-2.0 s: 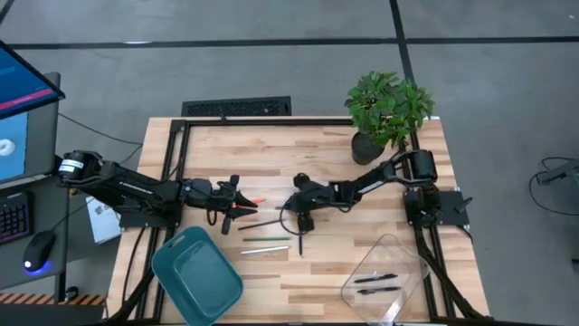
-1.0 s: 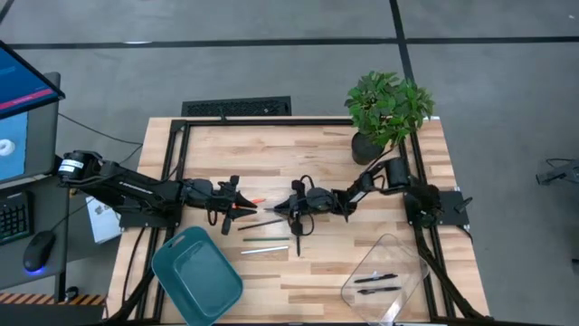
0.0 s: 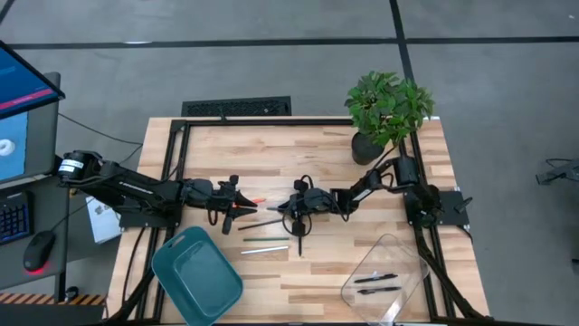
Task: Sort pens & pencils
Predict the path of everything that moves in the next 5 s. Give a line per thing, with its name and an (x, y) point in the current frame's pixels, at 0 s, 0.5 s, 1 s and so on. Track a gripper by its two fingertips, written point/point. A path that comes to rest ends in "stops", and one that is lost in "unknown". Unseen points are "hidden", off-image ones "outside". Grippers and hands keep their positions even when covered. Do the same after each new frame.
blue pen: (288, 209) (288, 209) (288, 209) (287, 209) (287, 209) (288, 210) (286, 208) (284, 203) (289, 192) (298, 202) (324, 247)
robot's right gripper: (281, 213)/(281, 208) (281, 213)/(282, 210) (281, 213)/(281, 210) (278, 214)/(278, 211) (278, 214)/(278, 211) (279, 211)/(279, 209) (274, 210)/(274, 207) (276, 205)/(276, 202) (281, 187)/(282, 184) (288, 203)/(288, 200) (317, 255)/(315, 252)

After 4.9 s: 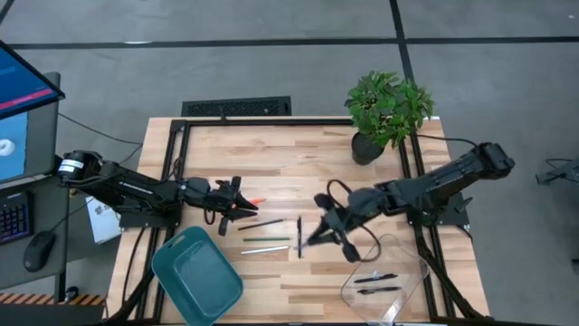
blue pen: (316, 240) (356, 274) (386, 293) (393, 291) (396, 284) (395, 276) (393, 273) (387, 270) (386, 271) stops
robot's right gripper: (310, 245)/(309, 242) (357, 283)/(354, 280) (389, 303)/(386, 300) (389, 294)/(386, 291) (393, 289)/(391, 286) (394, 280)/(392, 277) (389, 280)/(387, 277) (381, 276)/(380, 273) (378, 276)/(377, 273) stops

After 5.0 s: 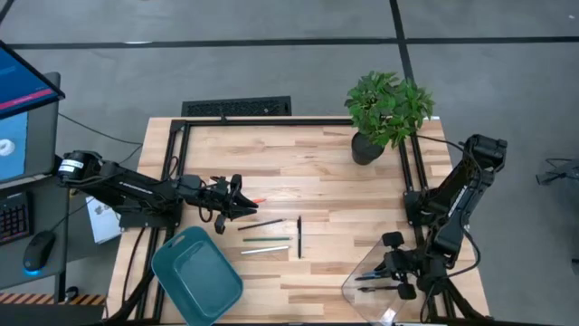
blue pen: (383, 273) (379, 274) (377, 275) (378, 277) (379, 280) (380, 283) stops
robot's left gripper: (259, 207)/(257, 211) (259, 207)/(257, 211) (259, 207)/(257, 211) (259, 207)/(257, 211) (259, 207)/(257, 211) (259, 205)/(258, 209) (259, 207)/(258, 210) (260, 193)/(260, 197) (264, 198)/(264, 202) (289, 205)/(289, 208) (299, 206)/(300, 209)
robot's right gripper: (376, 274)/(375, 270) (374, 273)/(373, 269) (375, 278)/(374, 274) (376, 280)/(375, 276) (375, 282)/(374, 273) (376, 291)/(373, 281) (361, 270)/(358, 261) (330, 219)/(331, 211) (326, 204)/(328, 197) stops

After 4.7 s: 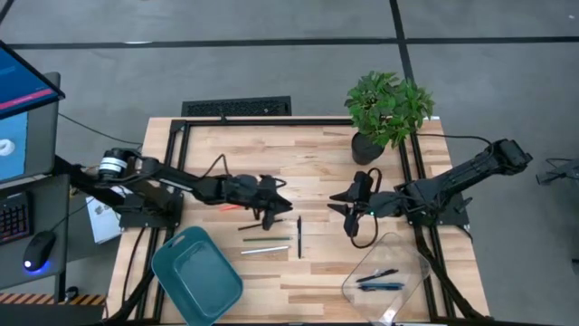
robot's left gripper: (294, 207)/(294, 210) (298, 206)/(300, 209) (292, 196)/(295, 199) (294, 205)/(296, 209) (296, 225)/(295, 229) (297, 206)/(298, 210) (300, 203)/(302, 204) (307, 205)/(309, 209) (288, 201)/(291, 206) (283, 197)/(286, 204) (268, 196)/(270, 203)
robot's right gripper: (328, 204)/(330, 197) (331, 197)/(334, 190) (331, 194)/(334, 187) (331, 194)/(334, 186) (331, 194)/(334, 186) (331, 194)/(334, 187) (331, 194)/(334, 187) (334, 195)/(338, 188) (329, 206)/(331, 199) (307, 212)/(309, 205) (294, 208)/(298, 202)

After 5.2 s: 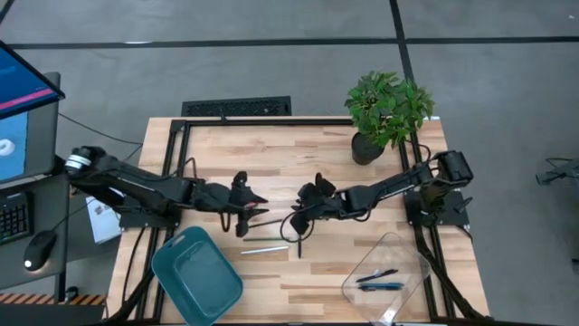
robot's right gripper: (292, 207)/(297, 201) (297, 221)/(301, 216) (297, 234)/(300, 229) (287, 240)/(288, 236) (290, 239)/(290, 238) (293, 240)/(293, 239) (298, 242)/(298, 242) (304, 241)/(304, 240) (309, 239)/(310, 239) (321, 237)/(322, 236) (340, 226)/(341, 225)

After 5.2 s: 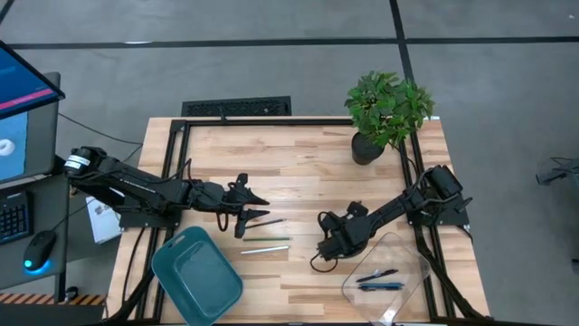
robot's right gripper: (339, 226)/(340, 224) (333, 219)/(334, 216) (345, 224)/(345, 221) (355, 215)/(355, 212) (347, 207)/(347, 205) (350, 197)/(350, 195) (344, 193)/(344, 192) (346, 201)/(346, 199) (345, 196)/(346, 194) (342, 207)/(342, 204) (344, 214)/(344, 207)

